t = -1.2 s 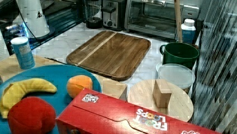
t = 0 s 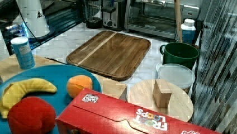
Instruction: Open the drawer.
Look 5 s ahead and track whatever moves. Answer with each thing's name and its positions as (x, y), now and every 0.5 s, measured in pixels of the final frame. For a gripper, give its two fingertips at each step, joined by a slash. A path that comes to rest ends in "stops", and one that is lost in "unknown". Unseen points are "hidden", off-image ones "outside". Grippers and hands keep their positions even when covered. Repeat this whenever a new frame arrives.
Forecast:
robot gripper: (111, 6)/(125, 1) (109, 22)/(123, 17) (106, 36)/(120, 30) (105, 46)/(115, 39) (89, 55)/(102, 47) (74, 62)/(90, 53) (82, 62)/(96, 53) (83, 64)/(96, 56) (79, 69)/(93, 61) (75, 73)/(91, 66) (75, 74)/(92, 68)

